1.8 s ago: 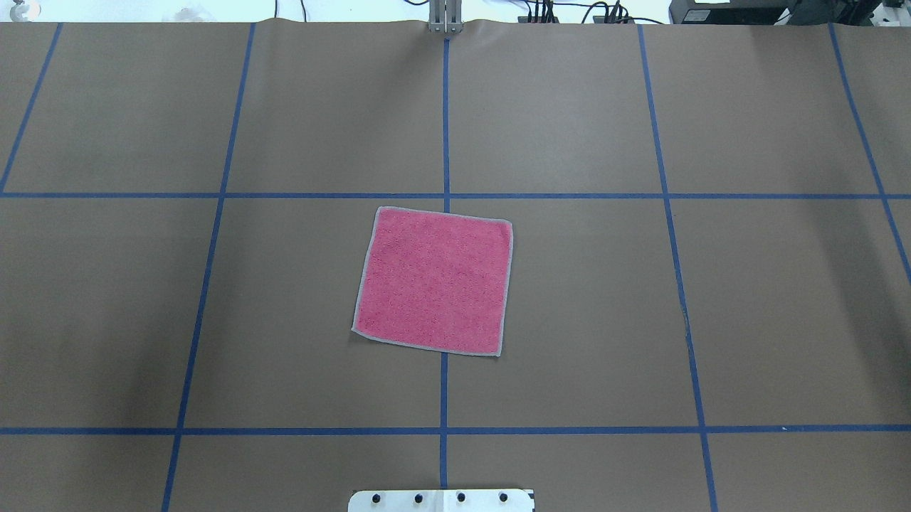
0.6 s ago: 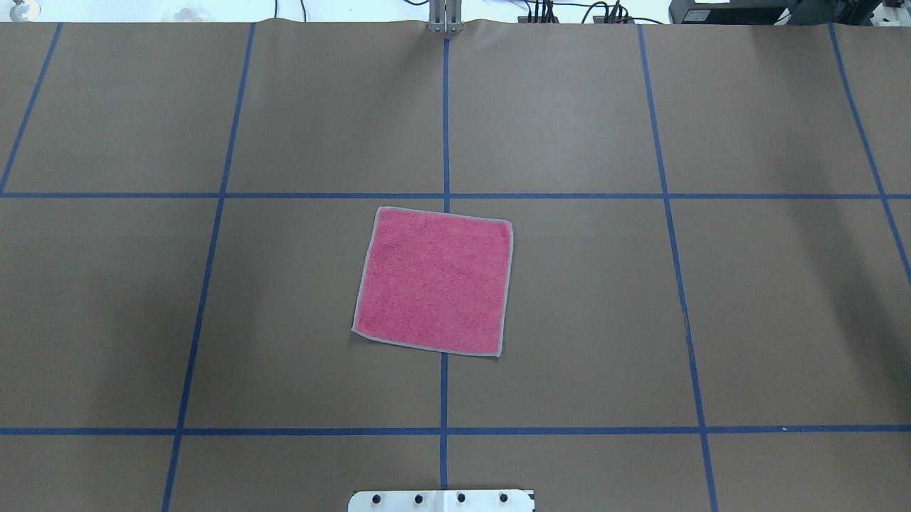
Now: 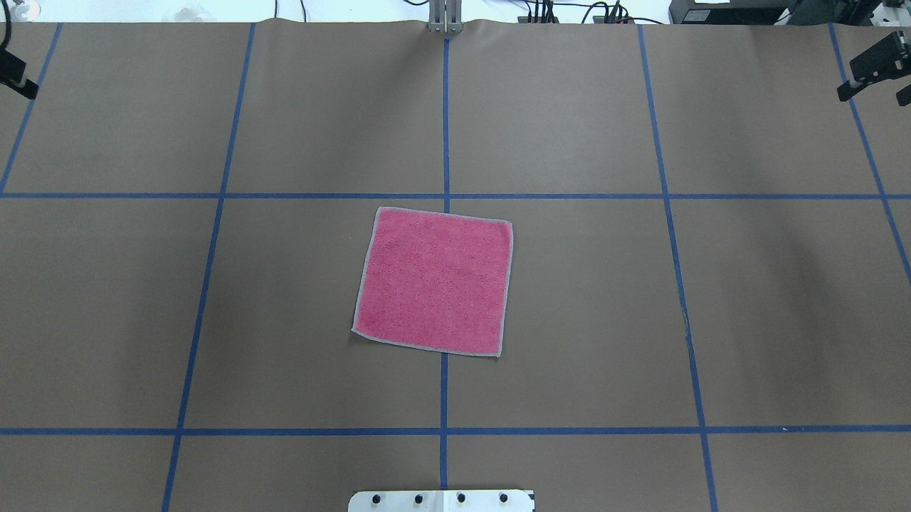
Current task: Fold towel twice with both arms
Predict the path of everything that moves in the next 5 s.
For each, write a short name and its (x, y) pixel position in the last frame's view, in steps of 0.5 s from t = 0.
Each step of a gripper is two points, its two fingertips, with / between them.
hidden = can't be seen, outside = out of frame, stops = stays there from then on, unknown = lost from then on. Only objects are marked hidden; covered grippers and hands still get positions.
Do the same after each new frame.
robot's left gripper: outside/(32, 96) (146, 146)/(198, 138) (244, 205)/(291, 183) (296, 256)/(342, 230) (327, 296)/(374, 272) (334, 311)/(378, 289) (337, 316)/(379, 296) (343, 320)/(379, 303) (351, 334)/(383, 320) (353, 331)/(377, 321) (354, 329)/(373, 321)
robot's right gripper: (842, 99)/(896, 103) (769, 111)/(819, 121) (678, 138)/(722, 161) (622, 189)/(661, 213) (554, 240)/(595, 263) (516, 269)/(560, 289) (506, 285)/(552, 304) stops

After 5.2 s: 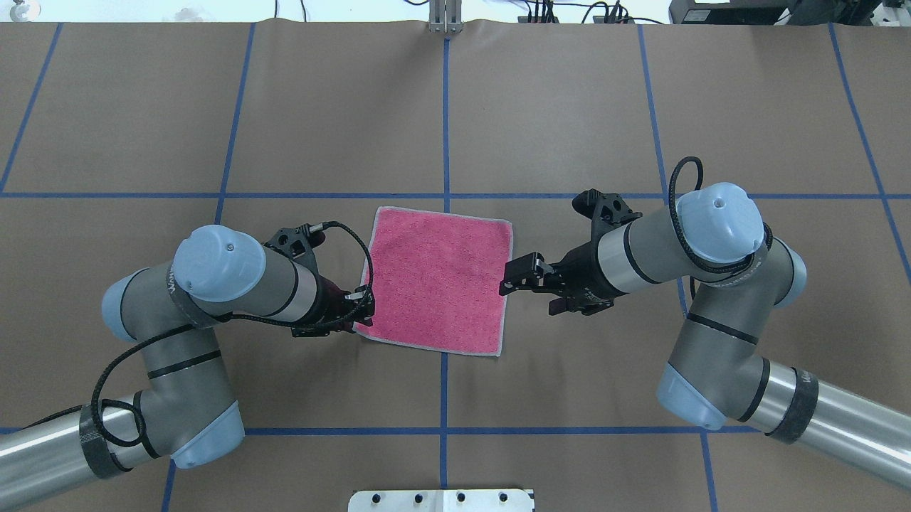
robot's right gripper: (502, 290)/(548, 308) (502, 290)/(547, 308) (503, 291)/(549, 309) (501, 300)/(547, 318) (491, 322)/(537, 339) (482, 340)/(528, 361) (481, 342)/(522, 361) (476, 342)/(509, 357) (479, 341)/(512, 356) (480, 334)/(512, 349) (478, 334)/(510, 349)

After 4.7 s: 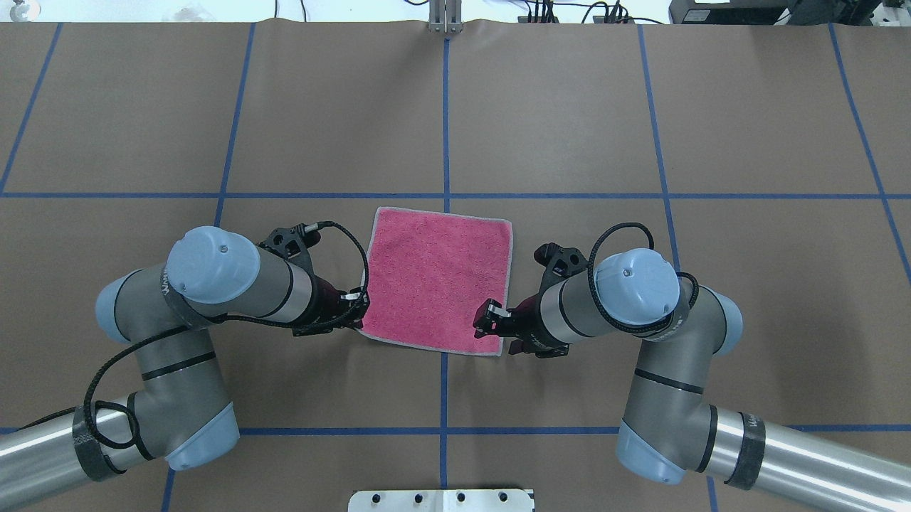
pink and grey towel: (434, 280) (434, 280) (434, 280) (434, 280) (434, 280) (434, 280) (437, 279) (439, 269) (440, 253) (440, 249) (440, 245)
robot's left gripper: (359, 323)/(359, 323) (359, 323)/(360, 323) (360, 323)/(360, 323) (360, 323)/(360, 323) (360, 324)/(360, 324) (361, 323)/(361, 323) (363, 317)/(363, 317) (366, 297)/(366, 297) (367, 269)/(368, 269) (362, 249)/(362, 249) (377, 241)/(378, 241)
robot's right gripper: (479, 333)/(510, 348) (478, 335)/(510, 350) (479, 338)/(506, 350) (480, 338)/(506, 351) (482, 341)/(503, 350) (486, 343)/(498, 348) (490, 342)/(490, 342) (493, 319)/(493, 320) (502, 293)/(503, 293) (507, 270)/(507, 270) (504, 245)/(505, 245)

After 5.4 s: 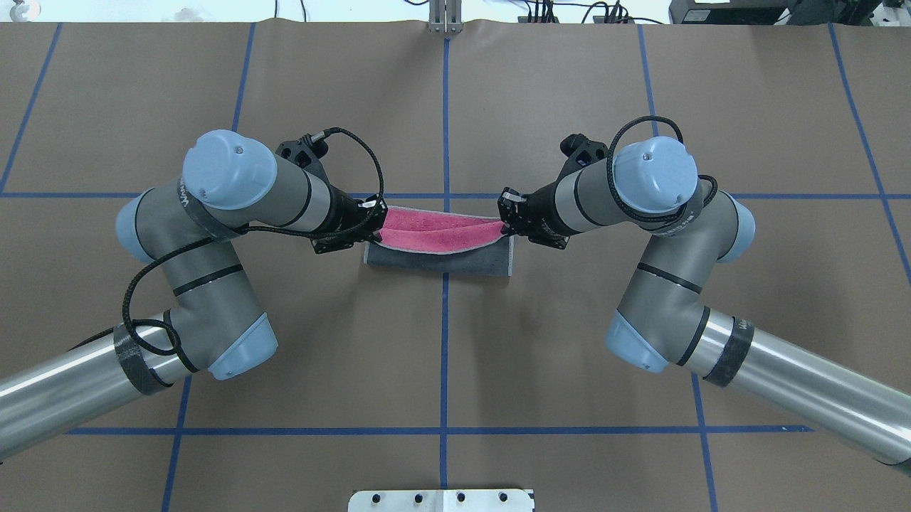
robot's left gripper: (377, 237)/(378, 237) (372, 232)/(372, 232) (369, 229)/(370, 229) (373, 227)/(373, 227) (376, 225)/(376, 225) (374, 223)/(374, 223) (374, 219)/(374, 219) (374, 219)/(374, 218) (376, 214)/(376, 214) (377, 205)/(377, 205) (361, 204)/(378, 192)
robot's right gripper: (505, 231)/(506, 231) (508, 217)/(508, 218) (504, 215)/(504, 215) (506, 216)/(507, 216) (507, 218)/(508, 218) (507, 217)/(508, 217) (494, 203)/(524, 226) (489, 197)/(529, 227) stops

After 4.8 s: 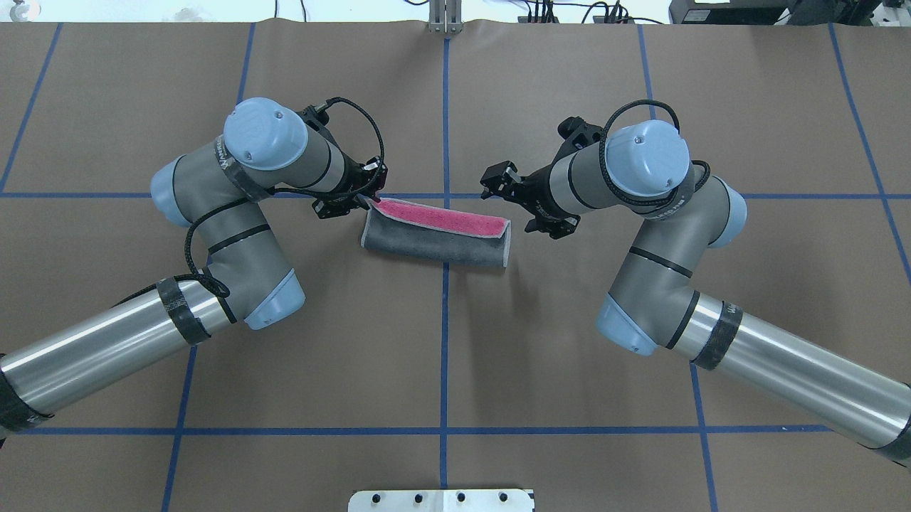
robot's left gripper: (370, 203)/(374, 200) (352, 202)/(384, 176) (370, 207)/(394, 188) (377, 216)/(399, 199) (376, 217)/(398, 199) (374, 218)/(404, 195) (381, 216)/(414, 190) (387, 210)/(421, 184) (390, 202)/(426, 174) (391, 195)/(428, 165) (393, 186)/(431, 155)
robot's right gripper: (486, 195)/(526, 226) (486, 195)/(526, 226) (486, 196)/(526, 226) (487, 196)/(528, 226) (487, 195)/(527, 226) (488, 195)/(528, 226) (488, 195)/(528, 226) (490, 194)/(530, 225) (495, 193)/(535, 224) (514, 189)/(555, 221) (526, 185)/(566, 218)

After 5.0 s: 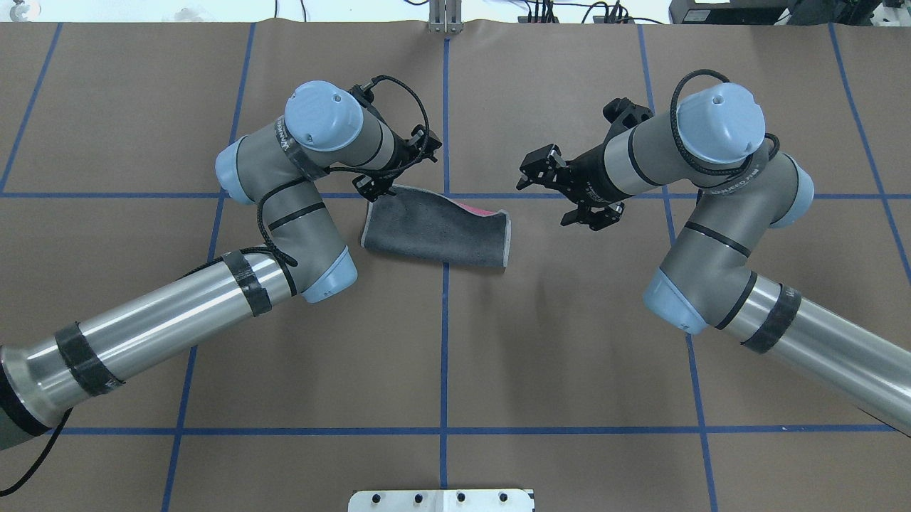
pink and grey towel: (436, 229) (437, 225) (437, 225) (437, 225) (437, 225) (437, 225) (437, 225) (437, 225) (439, 227) (445, 238) (455, 261)
robot's left gripper: (393, 186)/(431, 156) (385, 166)/(422, 134) (369, 140)/(407, 105) (326, 136)/(365, 101) (317, 135)/(356, 100) (316, 135)/(355, 101) (316, 135)/(355, 101) (316, 134)/(355, 100) (316, 134)/(355, 100) (312, 126)/(351, 90) (302, 114)/(341, 77)
robot's right gripper: (525, 185)/(566, 218) (525, 182)/(566, 216) (518, 201)/(559, 233) (506, 226)/(546, 255) (495, 228)/(536, 257) (486, 226)/(526, 254) (481, 228)/(521, 256) (483, 236)/(515, 258) (494, 246)/(498, 248) (492, 249)/(493, 249) (497, 279)/(497, 280)

